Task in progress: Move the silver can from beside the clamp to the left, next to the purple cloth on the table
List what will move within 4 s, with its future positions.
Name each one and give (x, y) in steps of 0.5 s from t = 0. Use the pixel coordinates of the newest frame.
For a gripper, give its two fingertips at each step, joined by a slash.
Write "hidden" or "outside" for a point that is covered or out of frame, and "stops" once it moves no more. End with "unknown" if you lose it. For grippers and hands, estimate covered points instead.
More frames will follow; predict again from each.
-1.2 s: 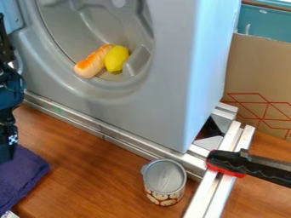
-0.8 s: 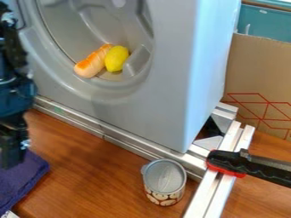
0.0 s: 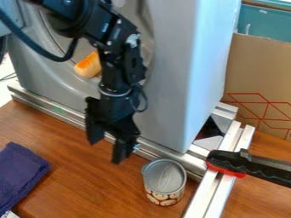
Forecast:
silver can with mushroom label: (164, 183) (164, 183) (164, 183) (163, 182) (156, 179) (117, 168) (84, 156) (74, 150) (73, 148)
black robot gripper: (94, 143)/(117, 162) (120, 157)/(146, 177) (142, 170)/(171, 190) (151, 179)/(181, 198) (138, 180)/(169, 197) (92, 174)/(122, 189) (52, 165)/(80, 179) (25, 154)/(54, 166) (6, 146)/(33, 157)

